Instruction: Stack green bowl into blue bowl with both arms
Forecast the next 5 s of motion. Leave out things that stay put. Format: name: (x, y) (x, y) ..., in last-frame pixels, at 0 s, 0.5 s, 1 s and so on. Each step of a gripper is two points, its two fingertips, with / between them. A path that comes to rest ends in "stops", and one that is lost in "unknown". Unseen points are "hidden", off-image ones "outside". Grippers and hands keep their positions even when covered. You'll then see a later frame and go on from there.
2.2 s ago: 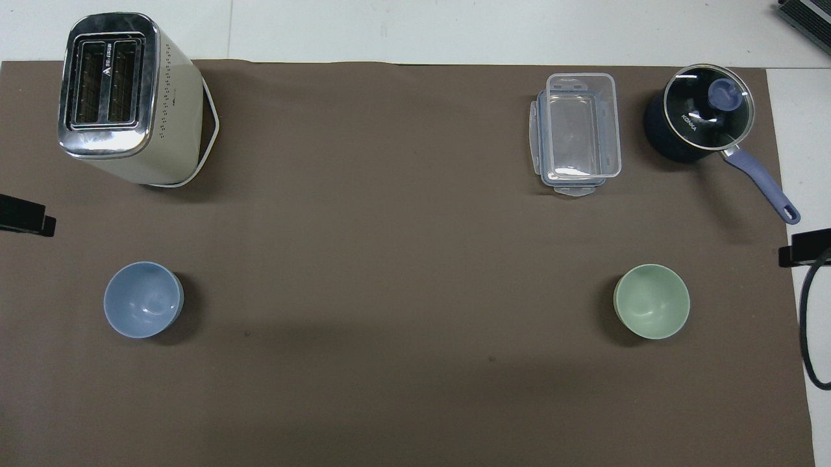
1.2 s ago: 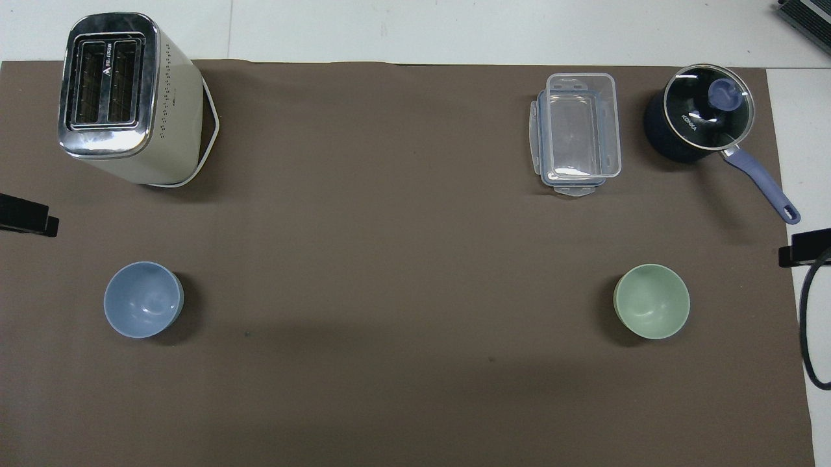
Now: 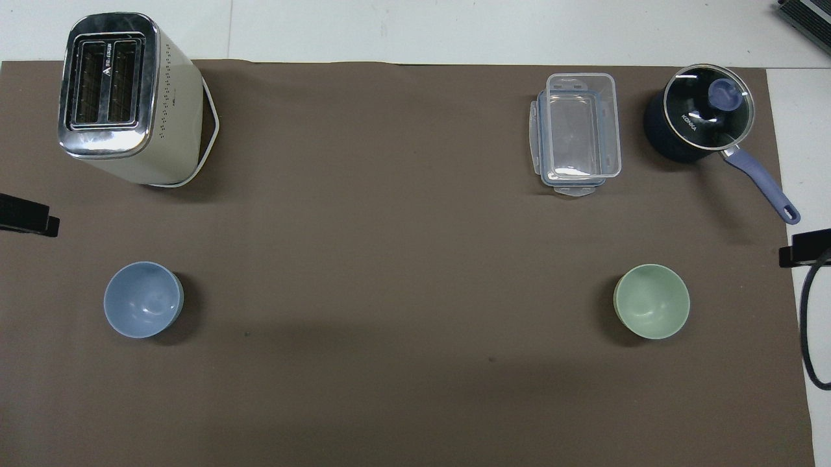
robot's left gripper: (43, 226)/outside (44, 226)/outside (44, 226)/outside (44, 226)/outside (44, 226)/outside (44, 227)/outside (42, 226)/outside (41, 226)/outside (40, 226)/outside (39, 225)/outside (29, 238)/outside

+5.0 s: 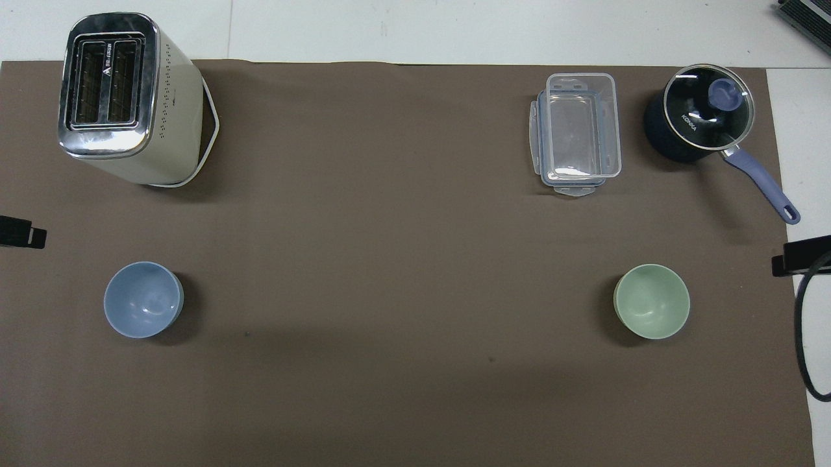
blue bowl: (143, 300) (143, 300) (143, 300) (143, 300) (143, 300) (143, 300) (143, 300) (143, 300) (145, 302) (156, 294) (209, 284)
robot's left gripper: (29, 237)/outside (13, 259)/outside (34, 280)/outside (66, 299)/(23, 289) (90, 309)/(51, 299) (118, 296)/(82, 289) (124, 296)/(96, 292) (119, 295)/(107, 293) (115, 296)/(113, 296) (121, 288)/(119, 288) (172, 281)/(170, 281)
robot's right gripper: outside/(779, 266) outside/(778, 269) outside/(787, 270) outside/(784, 277) outside/(788, 279) outside/(779, 256) (786, 257)/(721, 256) (720, 275)/(670, 278) (707, 293)/(661, 298) (705, 295)/(660, 300) (694, 297)/(664, 300)

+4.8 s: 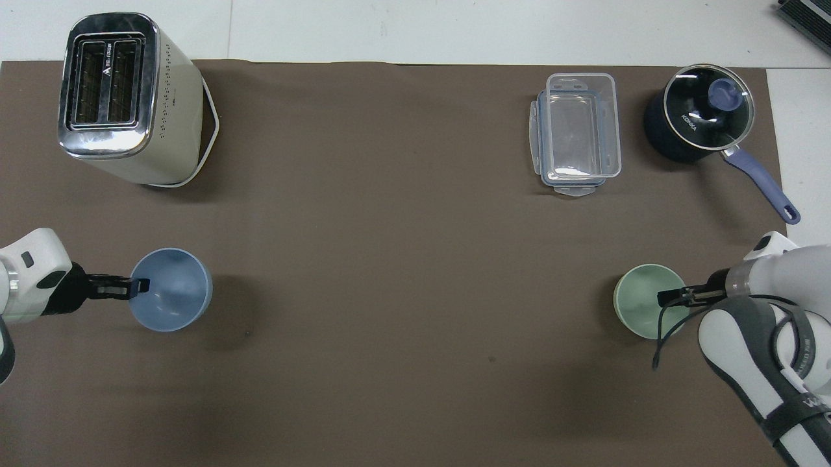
blue bowl: (171, 289) (253, 278) (338, 284) (401, 294) (427, 300) (430, 301) (430, 301) (430, 301) (430, 301) (430, 301) hidden
green bowl: (652, 301) (652, 301) (654, 295) (670, 281) (692, 271) (700, 263) (635, 258) (546, 283) (461, 296) (436, 296) (431, 301)
robot's left gripper: (140, 283)/(139, 283) (224, 276)/(222, 276) (329, 290)/(326, 290) (381, 300)/(379, 300) (400, 298)/(394, 299) (408, 283)/(364, 287) (301, 251)/(249, 255) (143, 216)/(74, 215) (74, 198)/outside (66, 203)/outside (63, 207)/outside
robot's right gripper: (704, 296)/(660, 300) (683, 298)/(672, 299) (680, 294)/(678, 294) (700, 277)/(698, 277) (730, 267)/(727, 268) (740, 260)/(738, 260) (679, 255)/(676, 255) (590, 284)/(587, 284) (497, 301)/(494, 301) (473, 304)/(470, 303) (468, 307)/(466, 307)

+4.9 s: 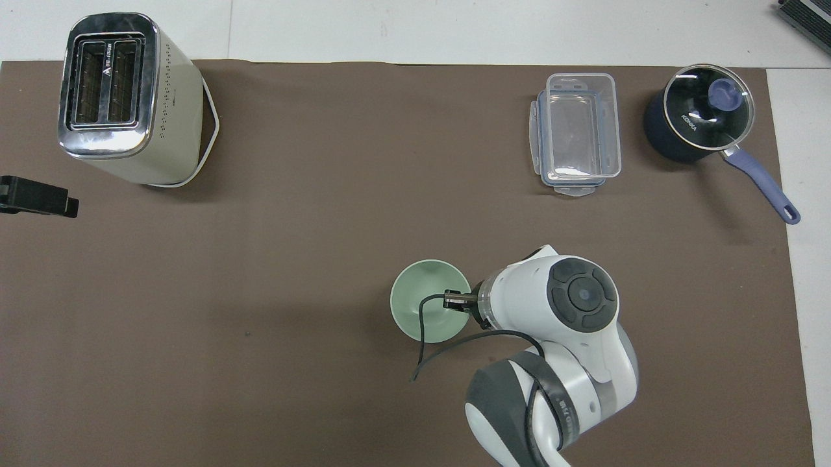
robot's right gripper: (468, 308)/(466, 308) (467, 306)/(465, 306) (465, 305)/(463, 305) (465, 306)/(463, 306) (464, 305)/(462, 304) (470, 306)/(456, 304) (490, 296)/(442, 289) (540, 265)/(488, 256) (586, 251)/(526, 239) (653, 232)/(586, 214) (745, 228)/(673, 201)

